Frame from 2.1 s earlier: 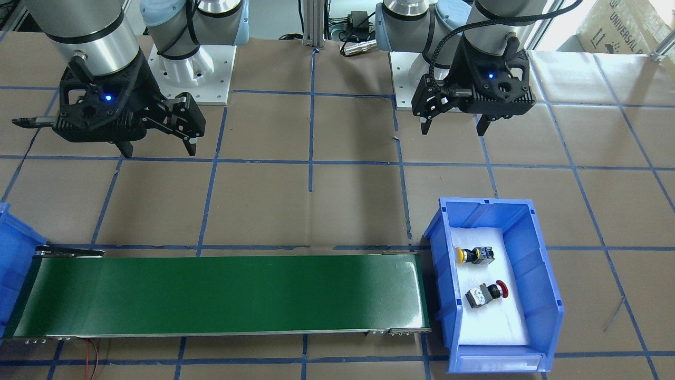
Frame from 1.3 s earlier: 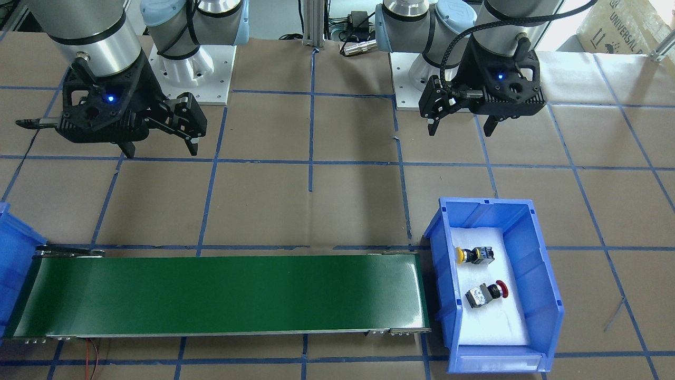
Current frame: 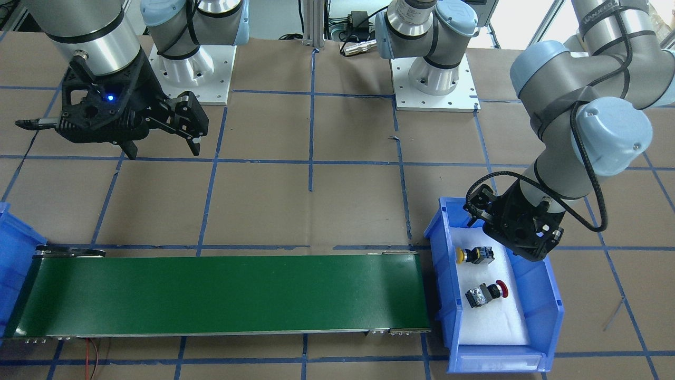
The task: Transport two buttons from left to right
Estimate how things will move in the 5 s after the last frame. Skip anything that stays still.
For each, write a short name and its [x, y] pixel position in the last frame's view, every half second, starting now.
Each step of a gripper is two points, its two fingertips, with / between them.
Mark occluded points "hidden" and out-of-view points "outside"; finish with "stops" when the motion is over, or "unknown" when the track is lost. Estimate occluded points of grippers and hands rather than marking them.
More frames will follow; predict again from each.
yellow push button: [476, 255] [476, 255] [476, 255] [476, 255] [486, 252] [503, 245] [445, 259] [397, 271] hidden hidden [345, 290]
robot's left gripper: [510, 250]/[468, 225] [495, 279]/[466, 243] [493, 278]/[472, 243] [483, 273]/[465, 240] [478, 267]/[470, 253] [505, 256]/[494, 243] [464, 241]/[447, 233] [392, 272]/[376, 269] [361, 286]/[345, 284] [362, 285]/[343, 283] [405, 263]/[357, 256]

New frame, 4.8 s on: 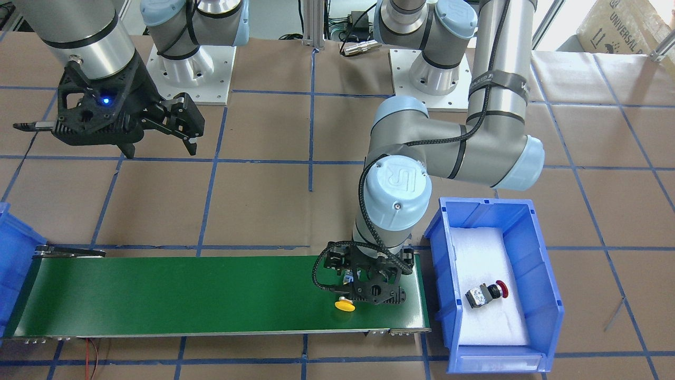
yellow push button: [347, 290] [341, 290] [336, 290] [330, 290] [325, 290] [318, 290] [311, 290] [305, 290] [298, 290] [292, 290] [286, 291]
red push button: [486, 293] [486, 293] [486, 293] [486, 293] [489, 291] [496, 283] [504, 276] hidden hidden hidden hidden
robot's left gripper: [378, 276]/[340, 273] [455, 255]/[407, 240] [511, 278]/[475, 243] [505, 306]/[485, 263] [497, 313]/[480, 273] [487, 303]/[475, 275] [500, 286]/[487, 270] [488, 248]/[468, 237] [412, 263]/[392, 259] [389, 287]/[369, 285] [387, 288]/[367, 287]

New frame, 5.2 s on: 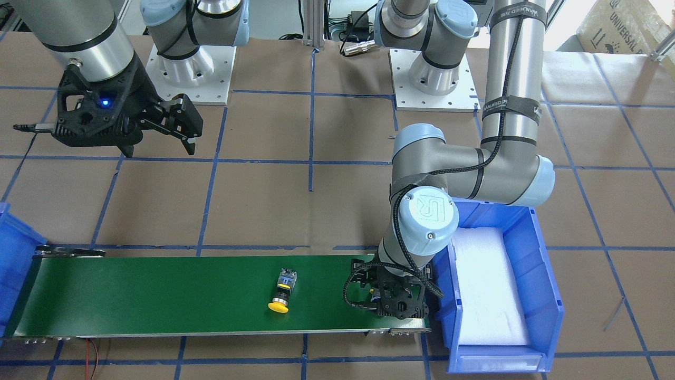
yellow push button: [283, 291] [277, 291] [271, 291] [266, 291] [260, 291] [254, 292] [248, 292] [241, 292] [234, 292] [228, 292] [223, 292]
red push button: hidden [372, 291] [369, 291] [364, 291] [359, 291] [353, 291] [347, 291] [340, 291] [334, 291] [328, 291] [322, 291]
robot's left gripper: [392, 286]/[361, 284] [411, 252]/[364, 247] [437, 149]/[387, 144] [446, 140]/[394, 136] [450, 129]/[399, 126] [452, 128]/[400, 125] [470, 131]/[419, 130] stops
robot's right gripper: [191, 151]/[134, 153] [190, 151]/[133, 154] [190, 150]/[133, 153] [191, 148]/[134, 151] [192, 149]/[136, 152] [192, 148]/[135, 151] [189, 149]/[132, 151] [190, 148]/[133, 150] [187, 148]/[130, 151] [184, 151]/[128, 153] [173, 156]/[117, 157]

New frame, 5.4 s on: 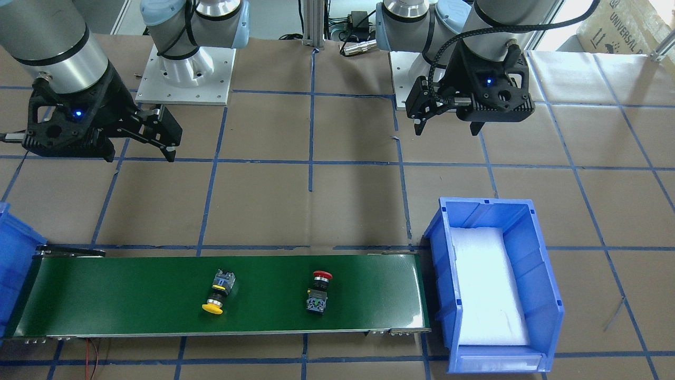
yellow push button: [219, 292] [213, 293] [207, 293] [200, 293] [194, 293] [187, 293] [169, 292] [131, 289] [93, 285] hidden hidden
red push button: [319, 291] [313, 291] [307, 291] [301, 291] [294, 292] [288, 292] [282, 293] [276, 293] [270, 293] [263, 293] [257, 293]
robot's right gripper: [171, 158]/[115, 158] [176, 204]/[123, 204] [189, 257]/[139, 257] [198, 276]/[153, 273] [201, 280]/[156, 277] [205, 281]/[161, 279] [201, 288]/[167, 286] [186, 290]/[170, 289] [148, 285]/[131, 285] [18, 266]/outside outside

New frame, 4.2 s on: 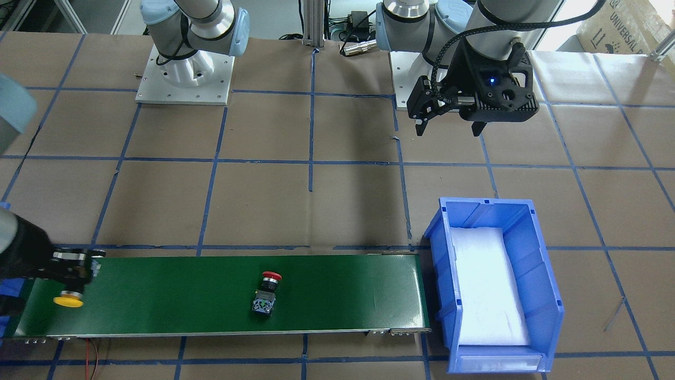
red push button: [267, 293] [261, 293] [254, 294] [248, 294] [242, 294] [235, 294] [228, 294] [221, 294] [215, 294] [208, 294] [200, 295]
robot's right gripper: [87, 278]/[69, 279] outside outside outside outside outside [43, 262]/outside [135, 274]/[79, 282] [187, 295]/[135, 298] [210, 300]/[161, 299] [210, 304]/[169, 300]

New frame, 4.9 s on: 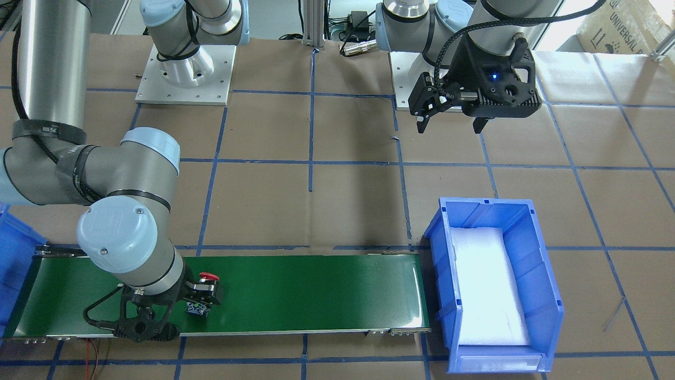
red push button: [202, 294] [182, 301] [161, 307] [150, 310] hidden hidden hidden hidden hidden hidden hidden
robot's right gripper: [211, 303]/[168, 300] [203, 306]/[176, 302] [187, 318]/[166, 316] [102, 322]/[77, 321] outside outside outside outside outside outside [70, 193]/[8, 202]

